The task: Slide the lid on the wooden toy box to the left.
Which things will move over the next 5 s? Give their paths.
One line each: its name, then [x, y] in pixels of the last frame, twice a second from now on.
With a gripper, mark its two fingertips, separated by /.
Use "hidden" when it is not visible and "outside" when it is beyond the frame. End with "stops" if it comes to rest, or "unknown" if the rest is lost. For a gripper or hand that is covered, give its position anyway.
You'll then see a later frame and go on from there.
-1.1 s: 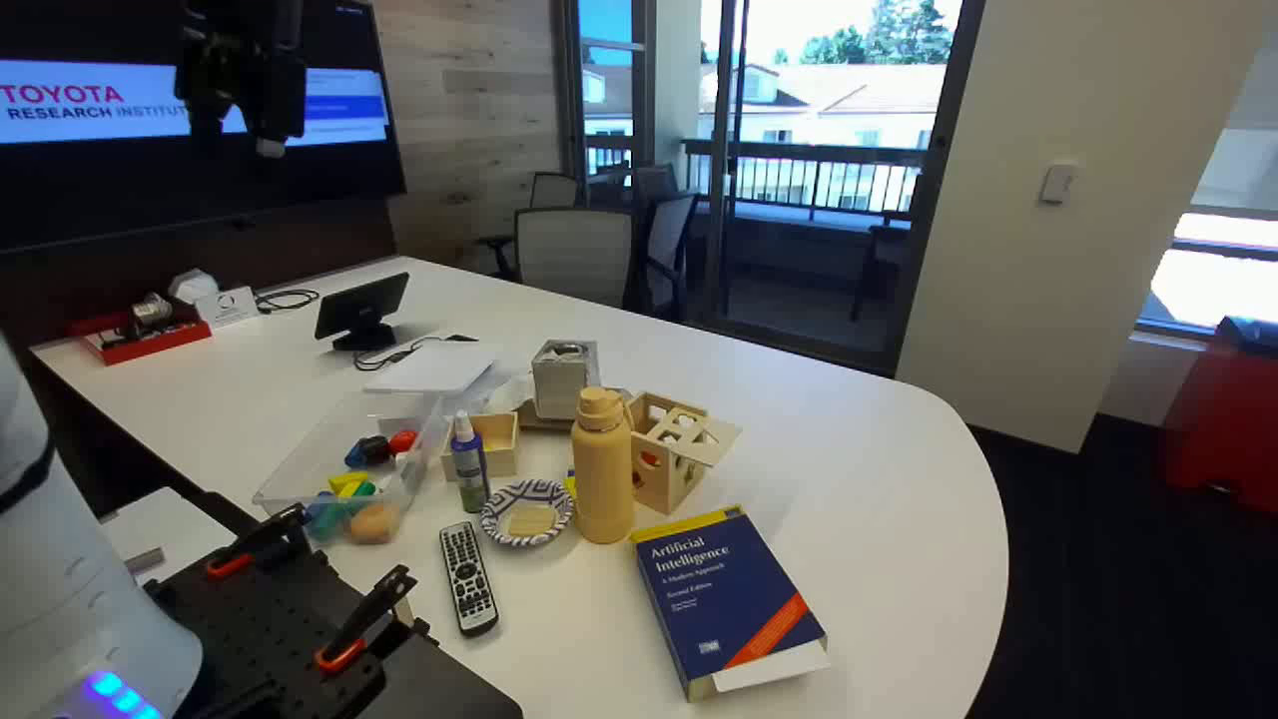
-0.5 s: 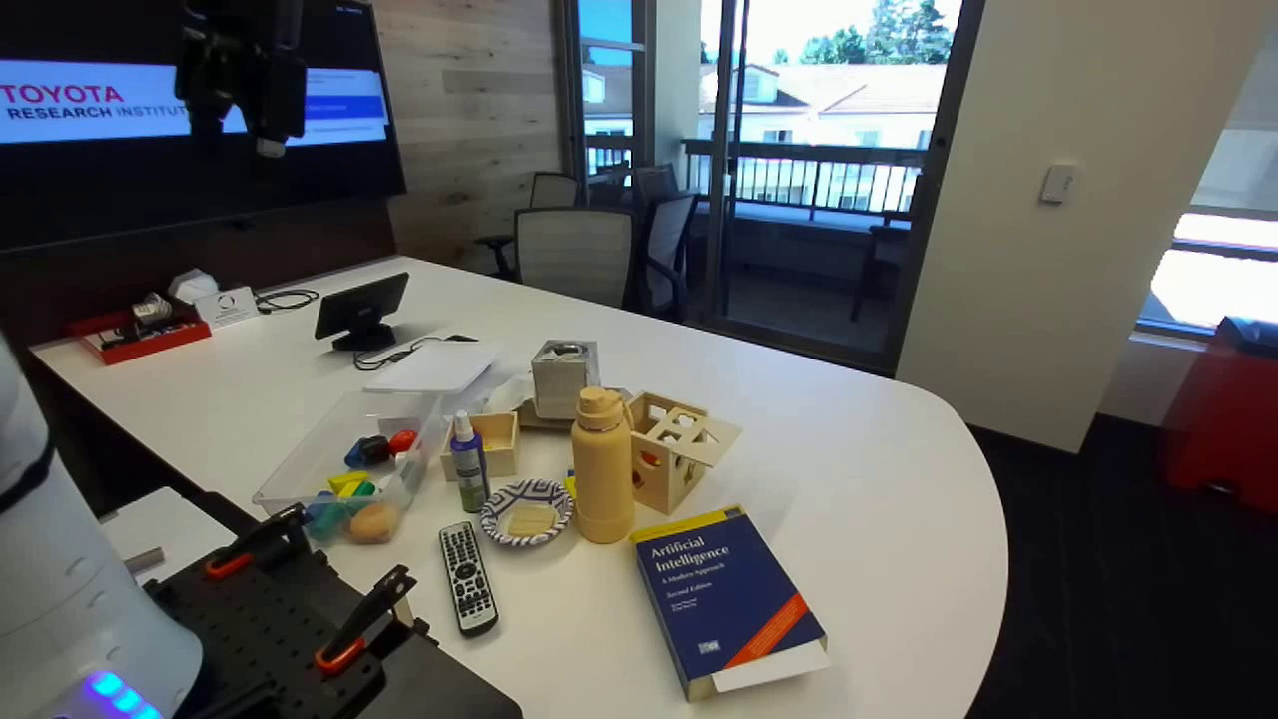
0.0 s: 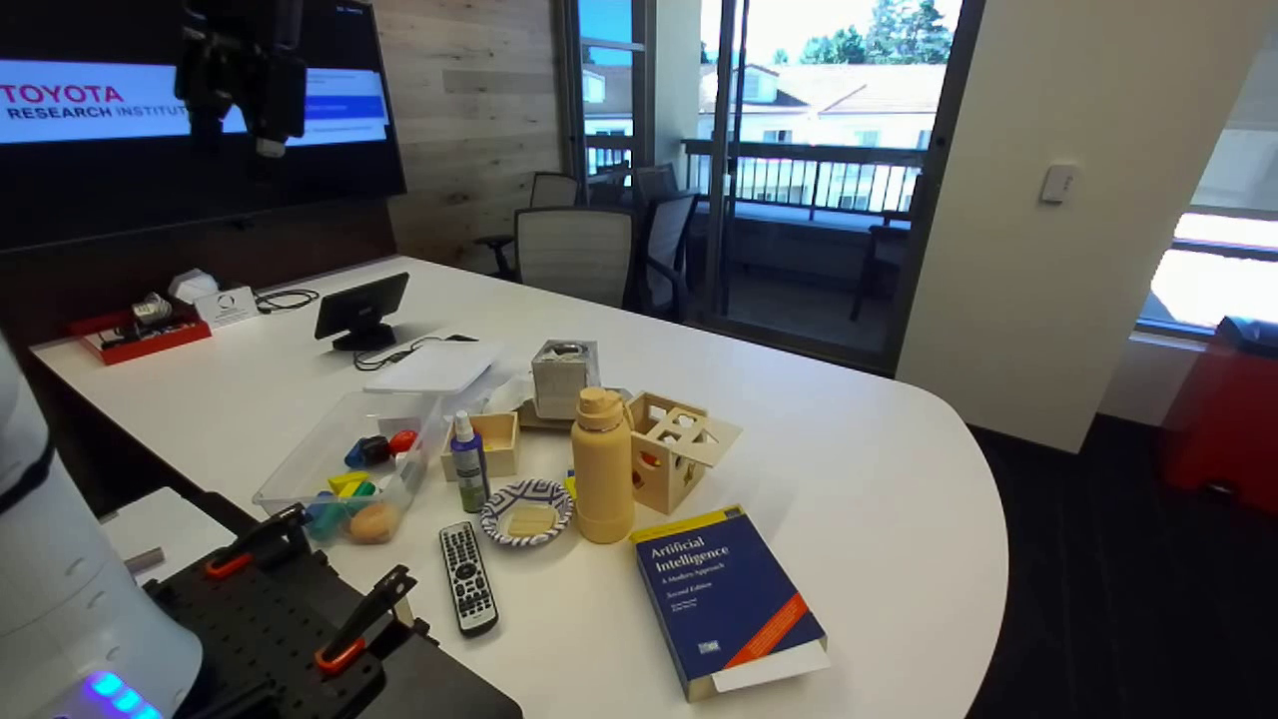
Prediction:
gripper: [266, 183]/[212, 160] [334, 180]/[291, 159] [460, 197]/[433, 173] [582, 214]/[564, 188] [664, 274]/[655, 246] [713, 337]/[714, 305] [722, 399]/[730, 366] [728, 437]/[739, 404] [727, 469]/[743, 435] [727, 490]/[745, 455] [712, 489]/[731, 455]

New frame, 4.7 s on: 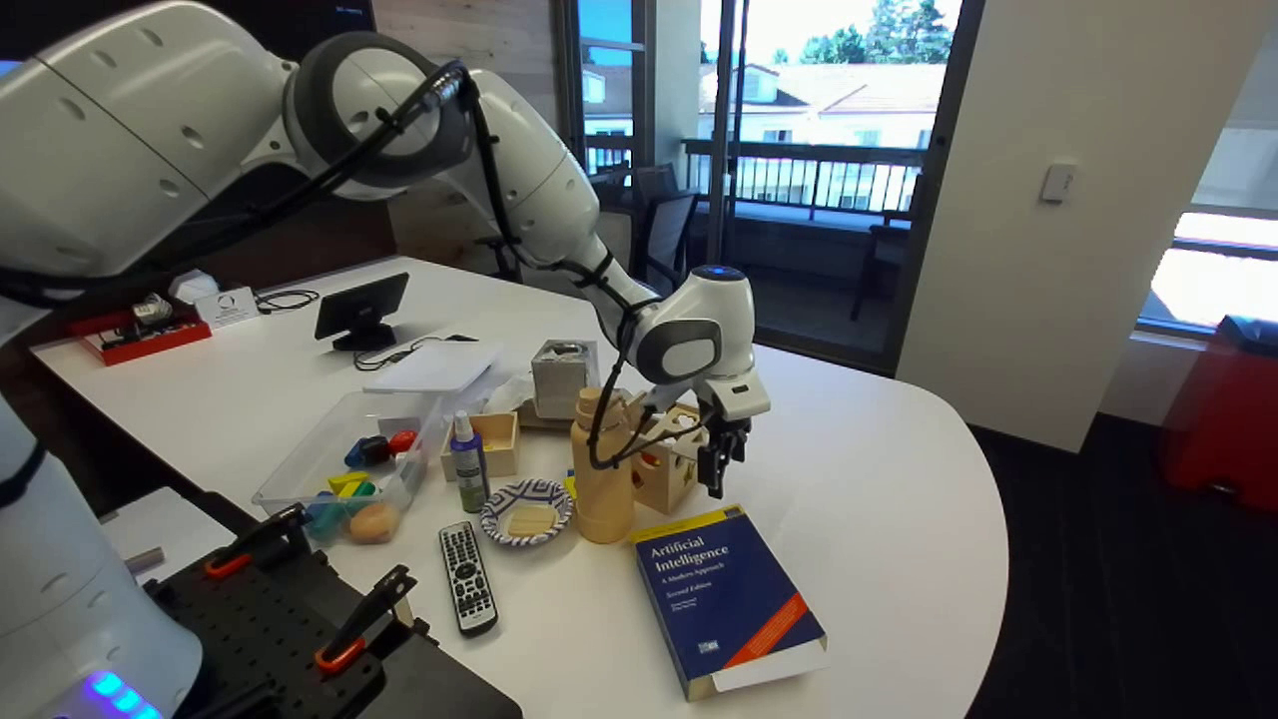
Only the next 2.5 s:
gripper: [719, 495]/[738, 460] [707, 484]/[725, 451] [693, 479]/[711, 447] [684, 471]/[701, 438] [699, 442]/[718, 409] [687, 332]/[701, 300]

